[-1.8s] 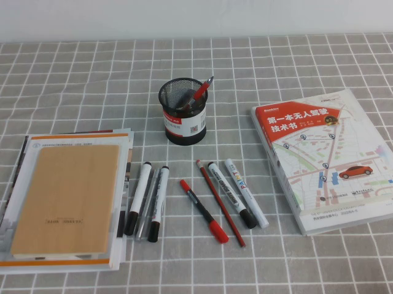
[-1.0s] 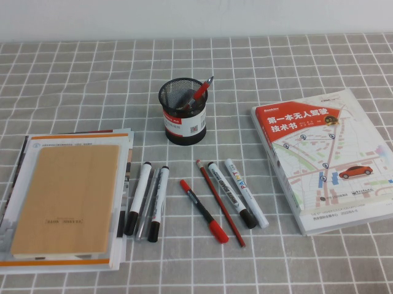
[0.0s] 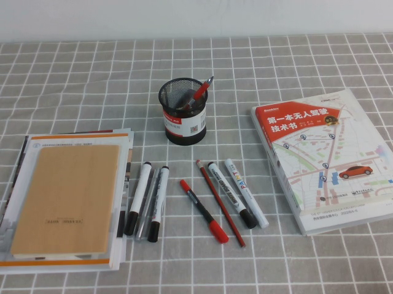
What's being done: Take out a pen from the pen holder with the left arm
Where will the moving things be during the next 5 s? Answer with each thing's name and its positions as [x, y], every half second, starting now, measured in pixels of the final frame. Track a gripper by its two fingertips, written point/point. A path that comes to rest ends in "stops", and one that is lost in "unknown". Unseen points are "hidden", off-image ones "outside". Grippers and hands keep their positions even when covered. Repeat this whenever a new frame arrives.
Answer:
red gel pen: [192, 102] [192, 102] [192, 102] [192, 102] [192, 102] [192, 102] [192, 102] [192, 102] [192, 102] [192, 90] [193, 79]
black robot gripper: outside outside outside outside outside outside [184, 66]/[184, 101] [199, 69]/[204, 92] [214, 72]/[223, 83] [214, 61]/[222, 75] [214, 49]/[220, 66]

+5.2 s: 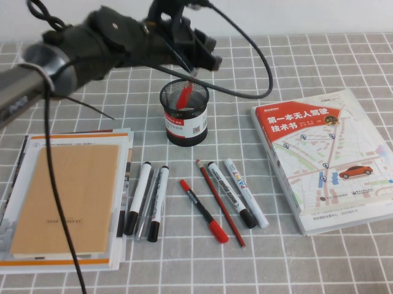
red gel pen: [193, 75] [136, 69] [120, 205] [147, 209] [169, 199] [163, 198] stops
black robot gripper: [214, 44]/[220, 62] [166, 16]/[172, 32] [141, 149]/[142, 170] [158, 162]/[167, 173] [187, 156]/[195, 168] [182, 133]/[187, 155] [162, 67]/[156, 124] [138, 56]/[122, 143] [84, 114]/[77, 206] [21, 193]/[31, 283] outside

